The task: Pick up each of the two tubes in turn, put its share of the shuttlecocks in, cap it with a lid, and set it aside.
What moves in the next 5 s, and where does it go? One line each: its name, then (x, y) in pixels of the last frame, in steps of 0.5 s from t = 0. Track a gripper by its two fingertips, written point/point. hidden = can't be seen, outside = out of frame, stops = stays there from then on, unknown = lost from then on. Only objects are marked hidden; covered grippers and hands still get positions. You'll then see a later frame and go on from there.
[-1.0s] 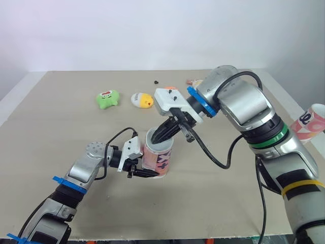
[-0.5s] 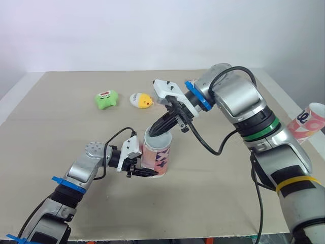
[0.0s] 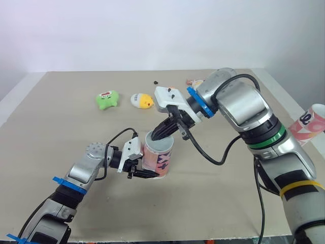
pink patterned shuttlecock tube: (157, 155) (157, 154) (157, 154) (164, 155) (162, 154) (161, 153) (158, 151) (197, 140) (247, 126) (286, 116) (284, 117)
white round lid: (159, 141) (159, 142) (158, 142) (166, 145) (164, 144) (162, 142) (159, 138) (202, 126) (257, 113) (301, 102) (300, 102)
left gripper: (160, 175)/(158, 155) (159, 177)/(159, 155) (158, 179)/(160, 155) (156, 178)/(161, 154) (125, 182)/(127, 155) (131, 172)/(128, 145) (131, 173)/(129, 145) (141, 169)/(138, 142) (152, 164)/(149, 137) (162, 158)/(158, 132) (166, 147)/(161, 121)
right gripper: (152, 140)/(151, 137) (169, 140)/(169, 135) (186, 140)/(188, 133) (194, 152)/(203, 136) (184, 172)/(191, 153) (159, 176)/(164, 155) (151, 173)/(153, 152) (183, 158)/(191, 143) (227, 141)/(241, 132) (261, 128)/(280, 124) (255, 130)/(276, 125)

